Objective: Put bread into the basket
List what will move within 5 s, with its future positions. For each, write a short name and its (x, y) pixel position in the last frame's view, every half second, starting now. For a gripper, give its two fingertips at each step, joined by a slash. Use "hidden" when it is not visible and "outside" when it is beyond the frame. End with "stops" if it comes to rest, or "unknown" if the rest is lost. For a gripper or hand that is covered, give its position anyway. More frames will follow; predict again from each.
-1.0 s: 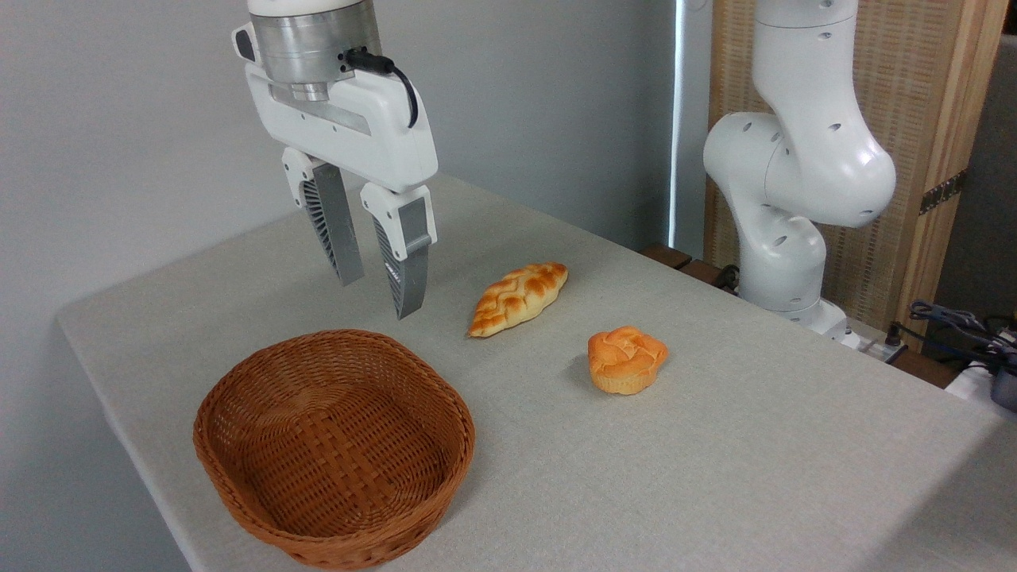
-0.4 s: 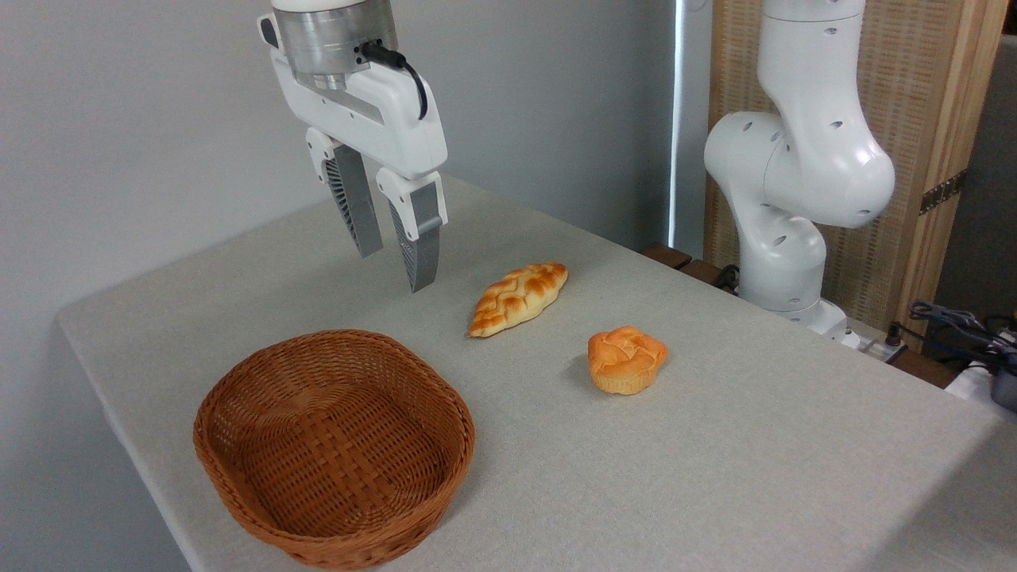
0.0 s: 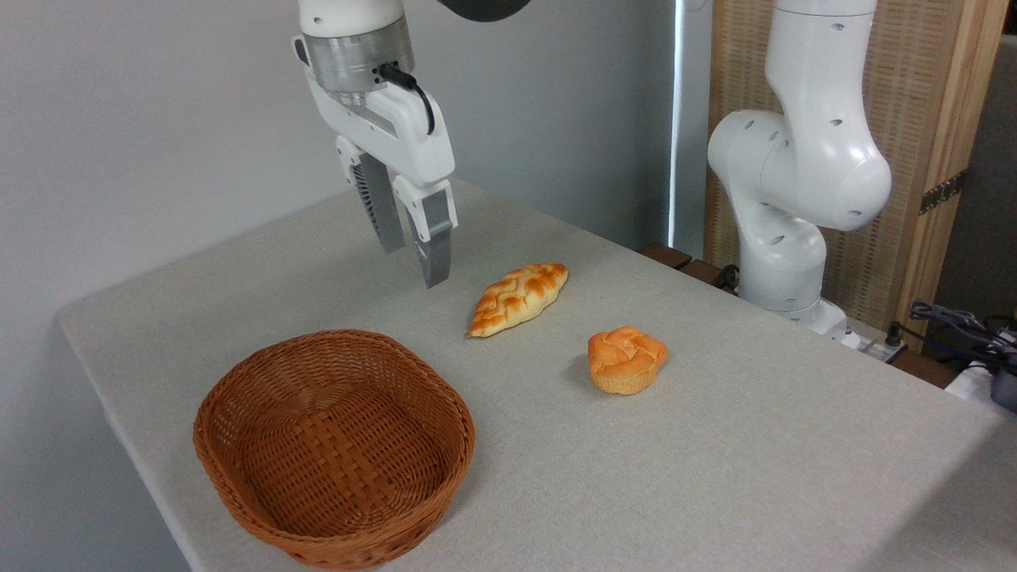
long braided bread: (518, 299) (518, 299) (518, 299) (518, 299) (518, 299) (518, 299) (518, 299) (518, 299) (518, 297) (457, 273) (374, 302)
robot gripper: (396, 249)/(437, 284) (417, 260)/(453, 295) (439, 271)/(469, 304) (465, 276)/(493, 308) (474, 276)/(501, 307) (484, 279)/(511, 310) (497, 281)/(524, 313) (501, 283)/(528, 313) (507, 291)/(520, 307) (447, 266)/(463, 281) (366, 292)/(383, 310)

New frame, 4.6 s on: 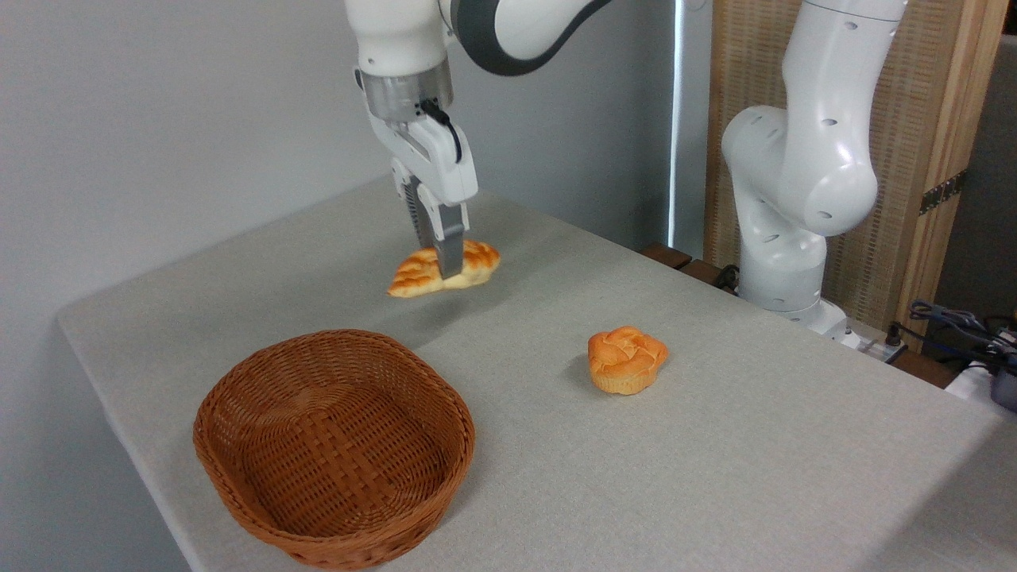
long braided bread: (445, 268) (357, 311) (287, 351) (294, 382) (301, 413) (305, 432) stops
robot gripper: (435, 261)/(451, 276) (349, 299)/(367, 318) (280, 331)/(300, 353) (280, 335)/(305, 363) (281, 338)/(310, 372) (293, 331)/(328, 369) (323, 309)/(367, 345) (353, 288)/(405, 321) (349, 272)/(402, 306) (359, 262)/(410, 296) (376, 269)/(431, 302)

